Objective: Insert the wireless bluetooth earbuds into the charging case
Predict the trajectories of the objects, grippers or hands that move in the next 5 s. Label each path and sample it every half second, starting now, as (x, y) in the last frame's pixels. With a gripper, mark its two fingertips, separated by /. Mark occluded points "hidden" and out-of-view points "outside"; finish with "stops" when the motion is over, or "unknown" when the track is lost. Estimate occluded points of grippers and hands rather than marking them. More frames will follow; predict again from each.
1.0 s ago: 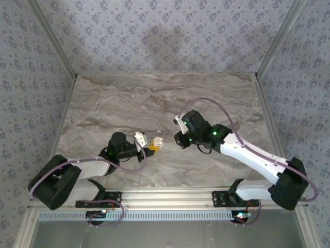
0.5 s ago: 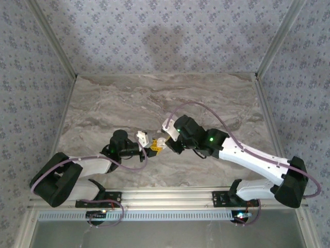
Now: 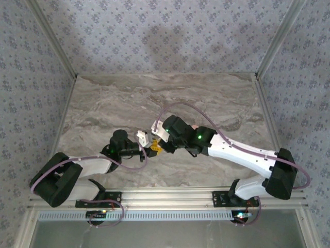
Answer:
white round charging case: hidden hidden hidden hidden hidden (160, 142) (159, 142) (164, 135) (174, 127) (179, 128) (176, 127)
robot's left gripper: (161, 145)/(162, 148) (162, 145)/(162, 148) (161, 145)/(162, 148) (161, 145)/(162, 147) (161, 144)/(162, 147) (161, 144)/(161, 147) (160, 144)/(161, 147) (161, 142)/(161, 144) (175, 131)/(177, 131) (181, 130)/(183, 130) (173, 130)/(177, 129)
robot's right gripper: (160, 141)/(162, 139) (160, 141)/(162, 139) (161, 142)/(162, 139) (160, 143)/(161, 140) (158, 147)/(161, 140) (161, 139)/(167, 129) (159, 144)/(162, 138) (170, 138)/(174, 133) (190, 130)/(198, 131) (196, 134)/(203, 135) (198, 133)/(205, 135)

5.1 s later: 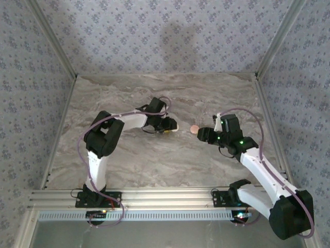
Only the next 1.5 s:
robot's left gripper: (170, 130)/(176, 128) (137, 115)/(154, 113) (94, 126)/(113, 124) (89, 127)/(106, 124)
robot's right gripper: (198, 133)/(206, 135) (209, 123)/(226, 126) (228, 123)/(246, 127) (218, 121)/(235, 122)

